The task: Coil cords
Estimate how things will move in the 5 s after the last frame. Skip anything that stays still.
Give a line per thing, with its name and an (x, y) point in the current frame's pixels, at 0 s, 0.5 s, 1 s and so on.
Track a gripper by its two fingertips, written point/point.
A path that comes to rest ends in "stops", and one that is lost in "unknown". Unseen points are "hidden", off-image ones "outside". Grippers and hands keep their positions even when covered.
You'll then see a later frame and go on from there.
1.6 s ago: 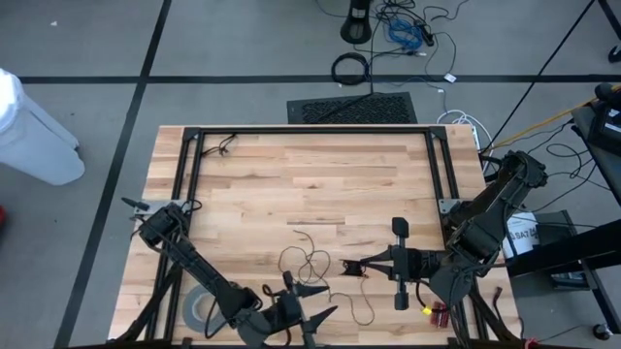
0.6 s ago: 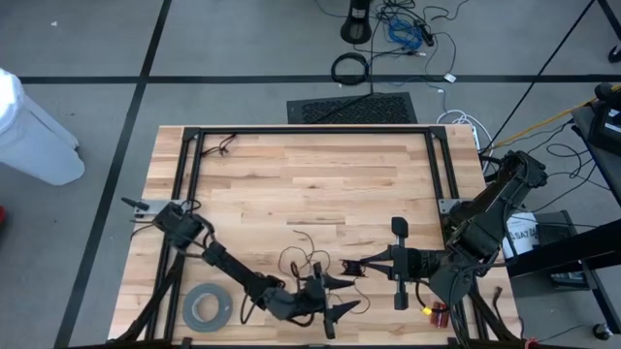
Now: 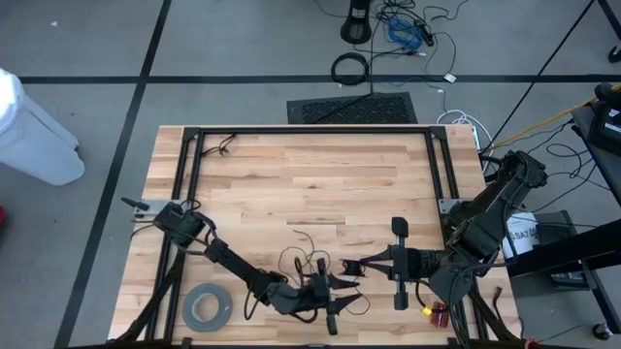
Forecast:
small black spool: (353, 268) (353, 270) (353, 273) (352, 279) (350, 282) (344, 273) (343, 267) (339, 258) (338, 250) (338, 244) (341, 246)
thin dark cord: (319, 275) (314, 272) (310, 269) (310, 269) (310, 270) (310, 269) (309, 268) (309, 267) (309, 266) (310, 266) (314, 269)
robot's left gripper: (359, 285)/(361, 295) (337, 277)/(337, 278) (312, 272)/(313, 272) (313, 271)/(313, 271) (314, 274)/(314, 275) (313, 266)/(313, 266) (312, 270)/(312, 270) (314, 262)/(314, 262) (313, 250)/(313, 250) (312, 244)/(314, 248) (309, 262)/(316, 276)
robot's right gripper: (361, 261)/(361, 261) (363, 268)/(363, 268) (363, 267)/(363, 267) (360, 272)/(360, 272) (359, 273)/(359, 273) (351, 265)/(351, 265) (349, 256)/(349, 256) (349, 255)/(349, 255) (344, 242)/(344, 242) stops

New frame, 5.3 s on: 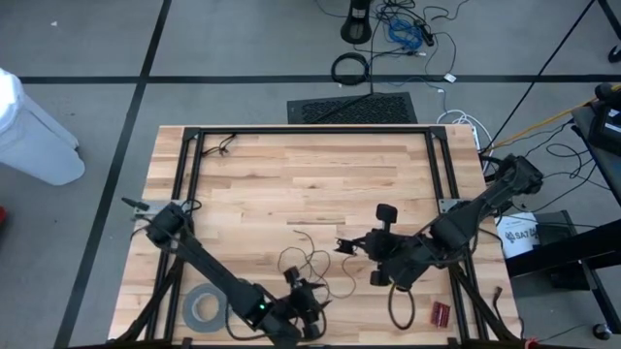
small black spool: (345, 247) (352, 252) (354, 253) (355, 253) (354, 259) (349, 264) (344, 258) (339, 251) (333, 239) stops
thin dark cord: (314, 269) (316, 270) (314, 269) (312, 267) (305, 259) stops
robot's left gripper: (325, 284)/(330, 299) (327, 283)/(329, 298) (327, 283)/(327, 289) (308, 270)/(308, 270) (282, 247)/(282, 247) (272, 230)/(272, 230) (278, 224)/(278, 224) (288, 211)/(288, 211) (301, 215)/(301, 215) (312, 226)/(312, 226) (318, 227)/(318, 227)
robot's right gripper: (354, 240)/(354, 240) (361, 246)/(361, 246) (362, 248)/(362, 248) (364, 248)/(364, 248) (363, 252)/(363, 252) (357, 258)/(357, 258) (354, 254)/(354, 254) (347, 247)/(347, 247) (341, 235)/(341, 235) stops

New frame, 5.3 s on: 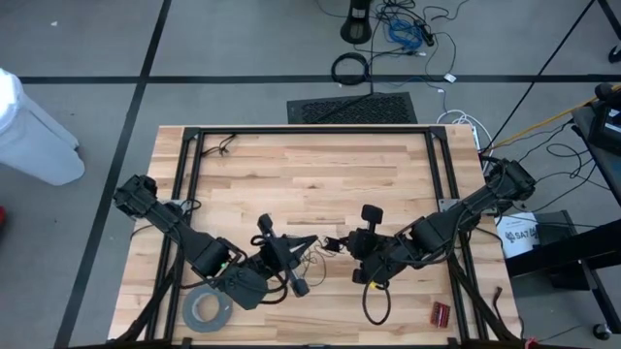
small black spool: (333, 244) (330, 237) (327, 237) (325, 238) (319, 236) (313, 233) (313, 237) (316, 246) (323, 252) (328, 257) (340, 264)
thin dark cord: (305, 258) (304, 256) (303, 256) (303, 255) (303, 255) (304, 259) (301, 268) (296, 276) (296, 278) (302, 276) (309, 277)
robot's left gripper: (317, 236)/(317, 236) (312, 225)/(312, 225) (318, 235)/(318, 235) (290, 220)/(290, 220) (314, 225)/(314, 225) (324, 235)/(324, 235) (313, 288)/(313, 291) (277, 294)/(284, 319) (278, 298)/(284, 329) (280, 274)/(290, 303) (314, 278)/(326, 302)
robot's right gripper: (341, 239)/(341, 239) (340, 233)/(340, 233) (338, 226)/(338, 226) (340, 235)/(340, 235) (331, 229)/(331, 229) (321, 229)/(321, 229) (323, 229)/(323, 229) (325, 239)/(325, 239) (332, 245)/(332, 245) (339, 255)/(339, 255) (348, 257)/(348, 257)

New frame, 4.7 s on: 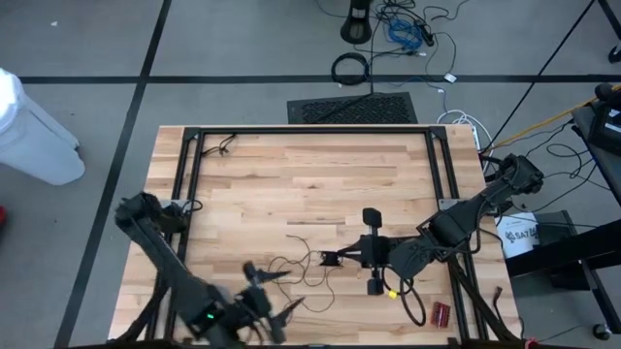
small black spool: (330, 259) (341, 265) (343, 267) (345, 269) (340, 266) (329, 256) (317, 246) (311, 234) (309, 232) (309, 231) (314, 236)
thin dark cord: (305, 275) (309, 277) (309, 276) (309, 276) (307, 273) (304, 269) stops
robot's left gripper: (291, 271)/(303, 297) (329, 282)/(340, 306) (342, 278)/(351, 299) (340, 285)/(341, 288) (324, 272)/(324, 272) (305, 261)/(305, 261) (307, 259)/(307, 259) (315, 248)/(315, 248) (322, 246)/(323, 247) (320, 244)/(326, 254) (319, 267)/(324, 278)
robot's right gripper: (339, 254)/(339, 254) (351, 258)/(351, 258) (352, 260)/(352, 260) (355, 263)/(355, 263) (356, 263)/(356, 263) (345, 254)/(345, 254) (327, 240)/(327, 240) (320, 227)/(320, 227) (319, 225)/(319, 225) (319, 225)/(319, 225) (324, 230)/(324, 230)

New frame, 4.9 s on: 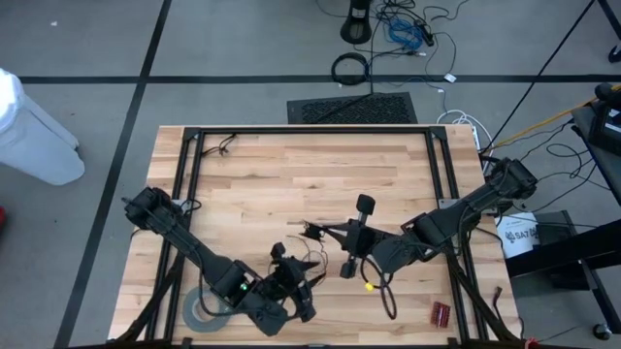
small black spool: (312, 232) (324, 261) (329, 267) (333, 273) (337, 280) (339, 282) (340, 281) (340, 275) (339, 269) (335, 261) (331, 255)
thin dark cord: (305, 266) (308, 272) (309, 273) (309, 274) (310, 274) (312, 275) (316, 277) (313, 276) (309, 274) (311, 271) (315, 270)
robot's left gripper: (320, 263)/(325, 274) (324, 289)/(327, 301) (327, 287)/(329, 299) (325, 290)/(326, 294) (322, 287)/(322, 287) (331, 278)/(331, 278) (349, 277)/(349, 277) (340, 294)/(340, 294) (330, 288)/(330, 288) (339, 270)/(339, 270) (354, 278)/(354, 278)
robot's right gripper: (323, 227)/(323, 227) (332, 253)/(332, 253) (338, 259)/(338, 259) (342, 266)/(342, 266) (345, 271)/(345, 271) (348, 273)/(348, 273) (348, 269)/(348, 269) (349, 266)/(349, 266) (349, 263)/(349, 263) (344, 255)/(344, 255) (341, 246)/(341, 246)

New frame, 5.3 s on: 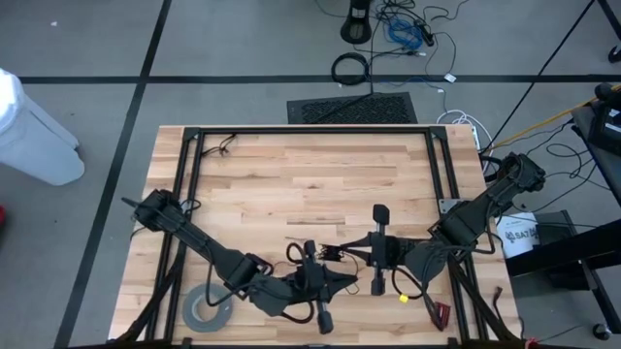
small black spool: (331, 253) (333, 255) (335, 257) (343, 260) (351, 264) (358, 267) (358, 269) (356, 282) (359, 291) (362, 300) (388, 263)
robot's left gripper: (357, 277)/(357, 277) (356, 278)/(356, 278) (350, 285)/(350, 285) (338, 290)/(338, 290) (315, 274)/(315, 274) (309, 275)/(311, 286) (323, 278)/(326, 296) (326, 292)/(329, 312) (302, 304)/(307, 325) (307, 292)/(313, 307) (256, 233)/(262, 246)
robot's right gripper: (341, 246)/(341, 246) (342, 250)/(342, 250) (345, 250)/(345, 250) (361, 258)/(361, 258) (367, 262)/(367, 262) (368, 260)/(368, 260) (368, 261)/(368, 261) (365, 273)/(365, 273) (368, 287)/(368, 287) (370, 292)/(370, 292) (400, 248)/(400, 248)

